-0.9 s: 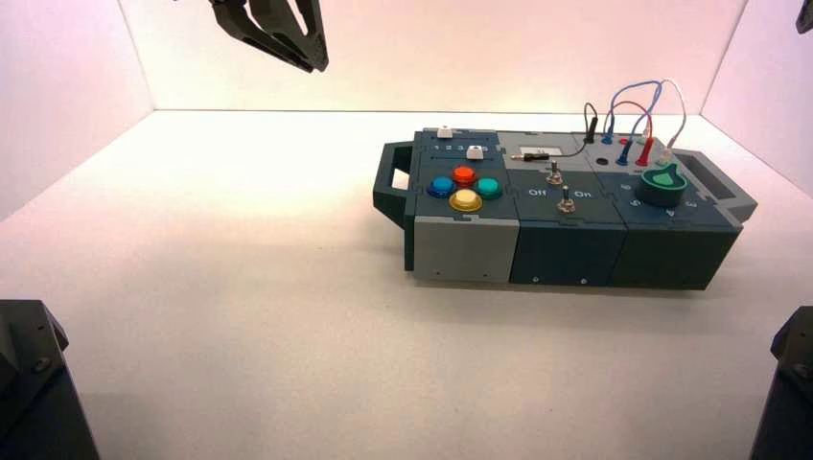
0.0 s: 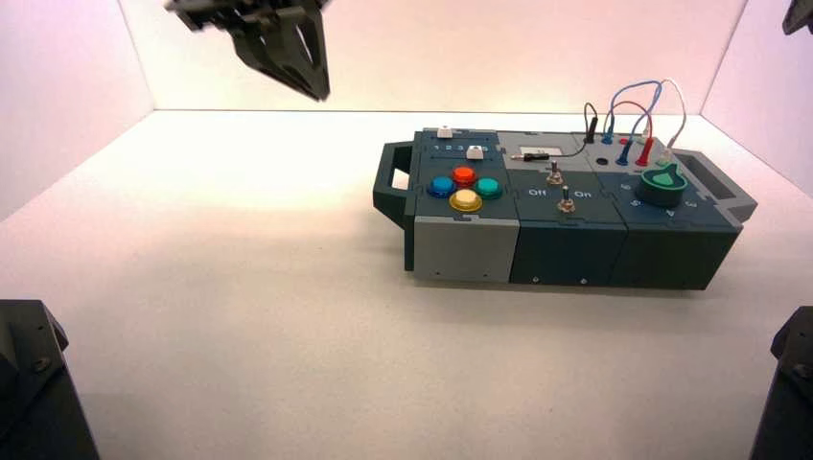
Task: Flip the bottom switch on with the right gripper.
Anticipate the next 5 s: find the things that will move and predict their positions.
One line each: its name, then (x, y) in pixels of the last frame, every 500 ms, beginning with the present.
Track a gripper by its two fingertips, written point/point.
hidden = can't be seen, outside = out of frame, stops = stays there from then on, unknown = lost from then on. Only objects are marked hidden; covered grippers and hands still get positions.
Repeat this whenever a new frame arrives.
robot's left gripper: (309, 93)/(321, 93) (345, 129)/(353, 130) (371, 129)/(373, 130) (400, 152)/(401, 153) (407, 165)/(408, 165) stops
robot's right gripper: (794, 13)/outside (733, 24)/(793, 31) (711, 3)/(774, 14) (663, 21)/(708, 33) (659, 49)/(667, 51) (648, 50)/(655, 52) (597, 91)/(598, 92) (586, 160)/(587, 160) (564, 184)/(565, 184) (552, 190)/(553, 190) (570, 192)/(571, 192)

